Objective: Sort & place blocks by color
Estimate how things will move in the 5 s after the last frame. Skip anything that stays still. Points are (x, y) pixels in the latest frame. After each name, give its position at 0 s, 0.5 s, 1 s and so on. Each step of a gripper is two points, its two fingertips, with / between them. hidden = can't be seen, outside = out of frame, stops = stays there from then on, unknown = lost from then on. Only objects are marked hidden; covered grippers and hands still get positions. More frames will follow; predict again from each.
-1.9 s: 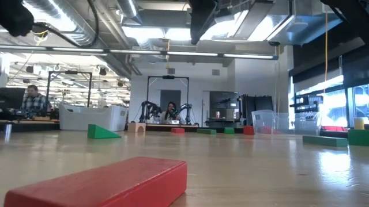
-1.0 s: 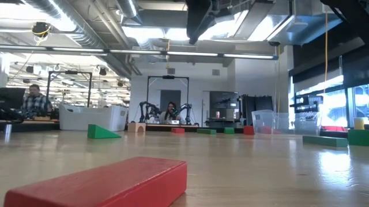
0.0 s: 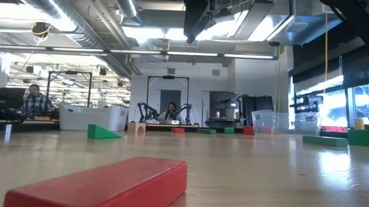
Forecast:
robot's right gripper: (187, 38)/(190, 44) (187, 39)/(190, 45) (186, 40)/(190, 46) (186, 40)/(190, 46) (185, 40)/(189, 45) (186, 40)/(189, 45) (185, 40)/(187, 45) (173, 13)/(171, 26) (162, 8)/(160, 21) (153, 2)/(152, 15) (152, 1)/(151, 14)

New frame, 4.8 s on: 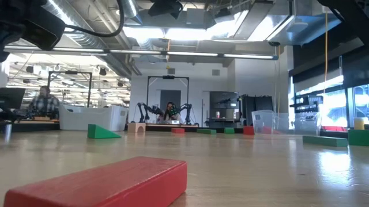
natural wood block: hidden hidden hidden hidden hidden hidden (53, 77) (73, 83) (92, 89) (101, 97) (102, 105)
robot's left gripper: outside outside outside outside outside (20, 95)/(27, 92) (70, 84)/(78, 82) (97, 87)/(103, 86) (100, 86)/(106, 85) (108, 103)/(114, 103) (103, 107)/(109, 107)
robot's right gripper: (152, 1)/(151, 14) (152, 1)/(151, 14) (152, 1)/(151, 14) (151, 1)/(150, 14) (151, 1)/(150, 14) outside/(149, 12) (148, 10)/(149, 20) (153, 29)/(159, 33) (152, 30)/(158, 33) (154, 32)/(159, 35) (156, 34)/(160, 35)

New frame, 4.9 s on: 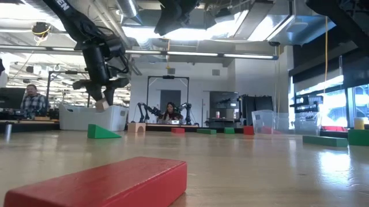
green wedge block: (101, 132) (101, 132) (101, 132) (101, 132) (101, 132) (101, 132) (101, 132) (101, 132) (101, 132) (101, 132) (117, 132)
robot's left gripper: (105, 106)/(111, 106) (100, 106)/(110, 107) (108, 106)/(117, 105) (92, 107)/(93, 101) (74, 93)/(70, 82) (65, 76)/(64, 69) (59, 64)/(59, 55) (56, 65)/(57, 57) stops
robot's right gripper: (156, 34)/(160, 35) (156, 34)/(160, 36) (156, 34)/(160, 36) (161, 38)/(160, 39) (172, 38)/(165, 40) (146, 62)/(138, 61) (125, 94)/(117, 89) (110, 113)/(102, 108) (106, 123)/(98, 117) (102, 125)/(94, 119) (101, 140)/(93, 134)

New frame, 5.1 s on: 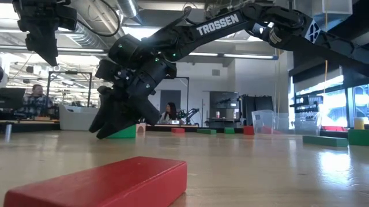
green wedge block: (121, 132) (128, 131) (136, 131) (137, 131) (138, 131) (143, 104) (162, 67) (204, 42) (218, 20) (276, 10) (318, 6)
robot's left gripper: (55, 65)/(56, 57) (55, 65)/(56, 57) (56, 66)/(57, 59) (56, 66)/(57, 59) (56, 66)/(57, 59) (56, 66)/(57, 59) (56, 66)/(57, 59) (70, 60)/(69, 52) (76, 59)/(74, 51) (76, 59)/(73, 52) (78, 60)/(77, 53)
robot's right gripper: (101, 140)/(93, 134) (104, 127)/(102, 123) (125, 129)/(123, 127) (128, 132)/(129, 131) (128, 134)/(129, 133) (137, 120)/(137, 121) (152, 67)/(152, 69) (198, 44)/(198, 47) (208, 27)/(208, 32) (250, 16)/(251, 20) outside

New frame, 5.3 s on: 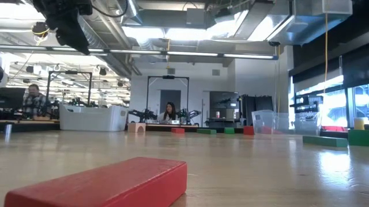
flat green rectangular block: (325, 141) (325, 141) (325, 141) (325, 141) (325, 141) (325, 141) (325, 141) (325, 141) (333, 140) (340, 138) (333, 122)
robot's left gripper: (89, 54)/(89, 46) (94, 50)/(94, 43) (94, 50)/(94, 43) (94, 49)/(92, 40) stops
robot's right gripper: outside outside outside outside outside (332, 53)/(350, 56) (309, 68)/(324, 69) (302, 83)/(316, 82) (304, 109)/(318, 108) (320, 142)/(335, 142) (329, 147)/(340, 147)

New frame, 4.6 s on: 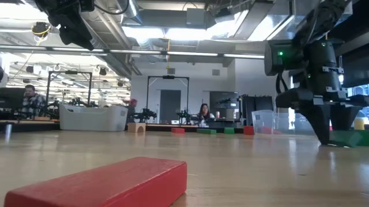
flat green rectangular block: (341, 138) (331, 118) (320, 98) (347, 54) hidden hidden hidden hidden hidden hidden hidden
robot's right gripper: (325, 145)/(340, 145) (330, 147)/(339, 147) (313, 114)/(319, 115) (347, 49)/(352, 50) outside outside outside outside outside (341, 55)/(360, 54) (330, 84)/(340, 81)

